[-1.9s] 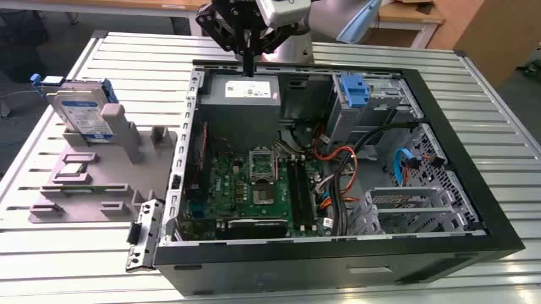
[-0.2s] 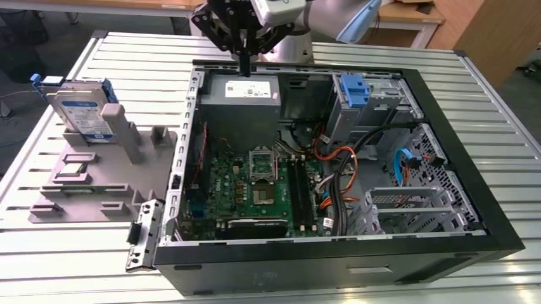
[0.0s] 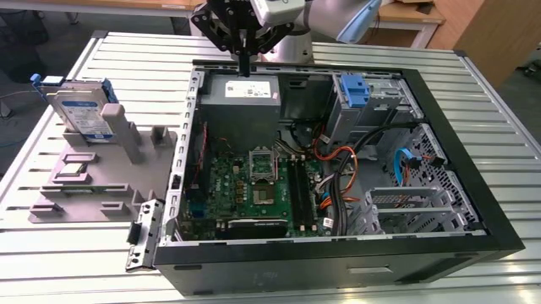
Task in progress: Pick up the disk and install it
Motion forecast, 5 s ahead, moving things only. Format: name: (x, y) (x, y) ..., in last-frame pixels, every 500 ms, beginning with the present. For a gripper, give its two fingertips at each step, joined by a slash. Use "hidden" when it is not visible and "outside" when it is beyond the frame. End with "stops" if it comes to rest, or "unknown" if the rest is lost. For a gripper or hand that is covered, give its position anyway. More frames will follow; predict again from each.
gripper: (245, 76)/(245, 76) (245, 76)/(245, 76) (243, 76)/(243, 76) (242, 76)/(242, 76) (242, 76)/(241, 76) (242, 76)/(241, 76) (239, 76)/(239, 76) (235, 76)/(235, 76) (231, 76)/(231, 76) (225, 76)/(225, 76) (218, 76)/(218, 76)

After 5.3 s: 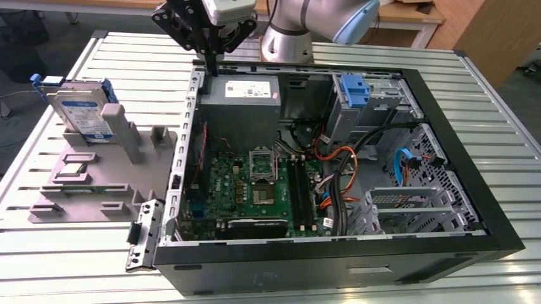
gripper: (214, 76)/(214, 76) (207, 76)/(207, 76) (201, 76)/(201, 76) (192, 76)/(192, 76) (182, 76)/(182, 76) (173, 76)/(173, 76) (164, 76)/(164, 76) (155, 76)/(155, 76) (146, 76)/(146, 76) (137, 76)/(137, 76) (131, 76)/(131, 76)

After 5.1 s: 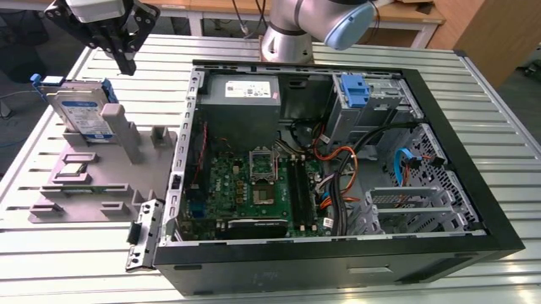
gripper: (131, 76)/(131, 76) (130, 75)/(130, 75) (130, 75)/(130, 75) (130, 73)/(130, 73) (127, 72)/(127, 72) (121, 72)/(120, 72) (111, 73)/(111, 73) (102, 74)/(102, 74) (97, 75)/(97, 75) (93, 76)/(93, 76) (91, 77)/(91, 77)

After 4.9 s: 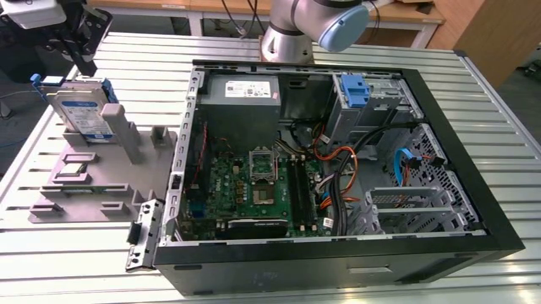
gripper: (91, 77)/(91, 77) (91, 77)/(90, 77) (84, 77)/(84, 77) (81, 77)/(81, 77) stops

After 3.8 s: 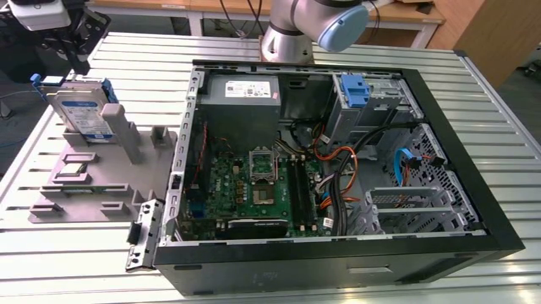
gripper: (84, 76)/(84, 76) (82, 76)/(82, 76) (80, 76)/(80, 76) (79, 76)/(78, 76) (77, 76)/(77, 76) (75, 76)/(75, 76) stops

